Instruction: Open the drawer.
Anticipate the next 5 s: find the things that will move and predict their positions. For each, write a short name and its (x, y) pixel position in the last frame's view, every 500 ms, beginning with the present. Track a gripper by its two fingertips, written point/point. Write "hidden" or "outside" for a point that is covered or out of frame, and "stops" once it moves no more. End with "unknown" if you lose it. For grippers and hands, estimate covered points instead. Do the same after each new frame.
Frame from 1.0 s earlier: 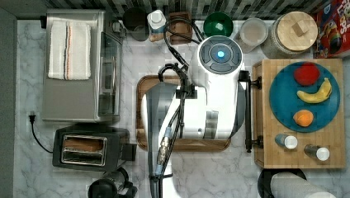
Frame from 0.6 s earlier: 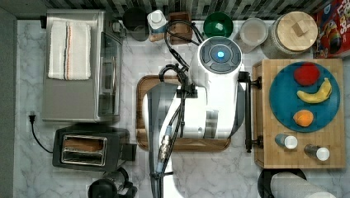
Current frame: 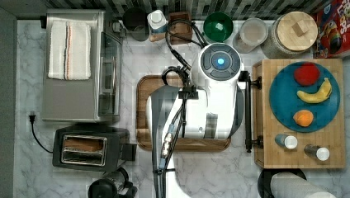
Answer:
gripper: (213, 99)/(193, 81) (229, 99)/(204, 91) (252, 95)/(226, 92) (258, 90)/(232, 89) (263, 92)/(237, 92) (276, 103)/(250, 100) (264, 111)/(241, 105) (256, 105)/(232, 102) (258, 106)/(235, 104) (262, 108)/(239, 104) (257, 113)/(235, 108)

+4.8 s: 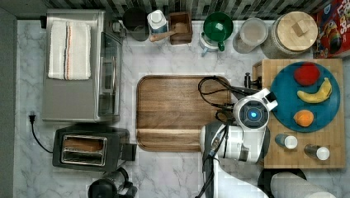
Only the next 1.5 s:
wooden drawer with black handle: (293, 113) (288, 113) (276, 113) (252, 113)
gripper: (259, 111)/(237, 107) (253, 112)/(232, 106) (237, 108)/(216, 102) (208, 106)/(188, 101)

